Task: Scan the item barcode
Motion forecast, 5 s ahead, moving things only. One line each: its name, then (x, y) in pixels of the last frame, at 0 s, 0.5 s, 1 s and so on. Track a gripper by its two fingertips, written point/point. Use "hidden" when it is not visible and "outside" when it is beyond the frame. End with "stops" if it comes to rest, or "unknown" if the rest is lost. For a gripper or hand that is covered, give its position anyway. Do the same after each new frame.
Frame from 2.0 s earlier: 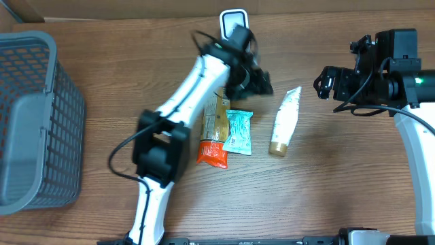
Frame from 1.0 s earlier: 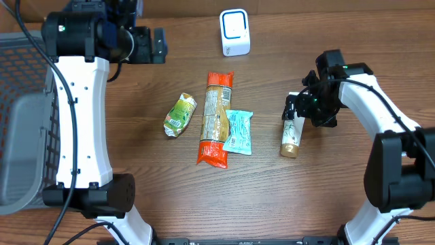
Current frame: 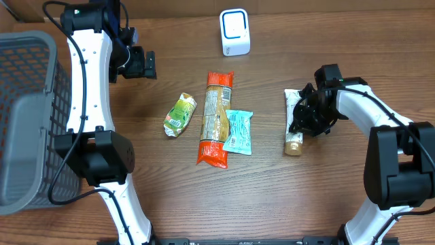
white tube with gold cap: (294, 122) (300, 125) (290, 125) (281, 126) (271, 127) (269, 127) (269, 127) (269, 127) (279, 127) (297, 127) (311, 105)
robot's right gripper: (292, 132)/(294, 132) (299, 134)/(302, 135) (298, 138)/(303, 137) (267, 147)/(292, 141) (238, 140)/(267, 133) (266, 102)/(296, 109) (269, 126)/(286, 130) (238, 143)/(256, 142) (246, 154)/(267, 154) (277, 144)/(304, 144) (305, 109)/(334, 115)

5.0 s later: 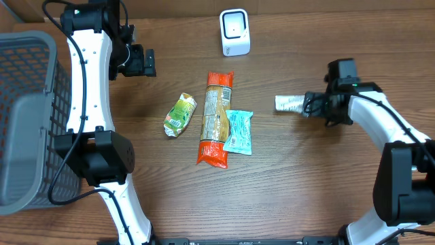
white tube with gold cap: (311, 105) (312, 99) (311, 98) (304, 103) (294, 116) (291, 116) (283, 118) (275, 100) (268, 76) (271, 51) (268, 36)
robot's right gripper: (305, 109)/(334, 115) (303, 94)/(324, 112) (307, 100)/(313, 112) (296, 113)/(300, 115) (295, 123)/(318, 128) (281, 117)/(299, 119) (281, 125)/(285, 126) (291, 112)/(292, 113) (270, 80)/(271, 80) (269, 61)/(270, 60) (266, 46)/(267, 45)

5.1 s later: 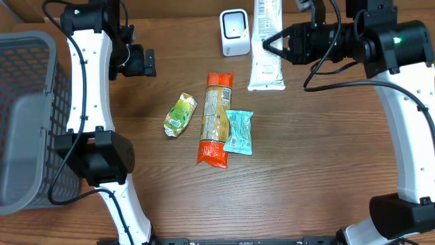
white tube with gold cap: (267, 33) (267, 21) hidden (249, 16) (251, 16) (252, 21) (249, 39) (251, 67) (287, 79) (323, 91) (343, 96)
robot's right gripper: (265, 45)/(266, 44) (261, 33)/(263, 33) (258, 23)/(259, 22) (253, 20)/(253, 18) (255, 21)/(255, 19) (260, 20)/(261, 18) (258, 20)/(259, 19) (256, 70)/(257, 70) (334, 70)/(335, 71) (332, 97)/(333, 98) (347, 95)/(347, 96)

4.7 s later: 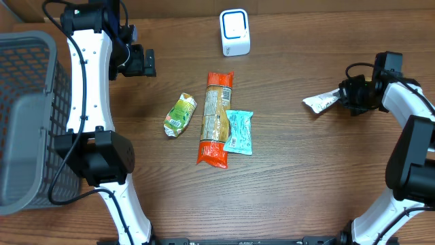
white tube with gold cap: (338, 95) (347, 96) (355, 98) (358, 101) stops
teal wipes packet: (238, 132) (238, 132) (238, 132) (238, 132) (238, 132) (238, 132) (240, 132) (259, 127) (263, 125) (266, 124) (266, 124)
robot's right gripper: (336, 97)/(337, 98) (349, 81)/(354, 102) (342, 74)/(355, 101) (267, 94)/(289, 102) (233, 119)/(246, 114) (237, 130)/(237, 130) (226, 131)/(238, 133) (250, 122)/(262, 124) (258, 98)/(276, 91) (277, 106)/(290, 99) (274, 107)/(285, 102)

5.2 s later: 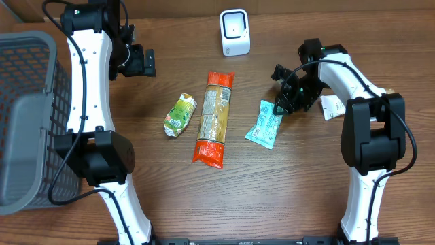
teal wipes packet: (266, 124) (262, 120) (256, 108) (256, 108) (256, 108) (251, 110) (251, 115) (253, 112) (259, 85) (268, 73) hidden
robot's right gripper: (275, 114)/(284, 110) (279, 113)/(279, 113) (270, 110)/(282, 117) (275, 98)/(293, 99) (263, 101)/(276, 100) (252, 104)/(262, 105) (257, 106)/(257, 107) (264, 112)/(264, 112) (272, 76)/(272, 76) (282, 62)/(283, 62) (265, 22)/(265, 22)

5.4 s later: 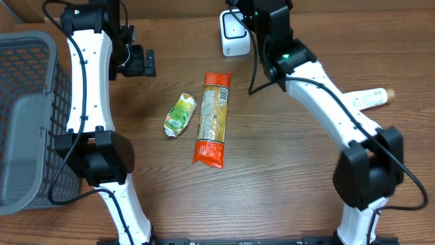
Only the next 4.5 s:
teal wipes packet: hidden hidden (241, 22) (240, 22) (241, 21) (238, 23) (305, 61) (352, 97) (343, 117) (342, 131)
robot's right gripper: outside (242, 8)/(242, 8) (239, 15)/(239, 14) (238, 14)/(238, 14) (238, 11)/(238, 11) (243, 31)/(243, 31) (319, 73)/(319, 73) (371, 98)/(372, 99) (363, 66)/(389, 83) (283, 55)/(304, 61)

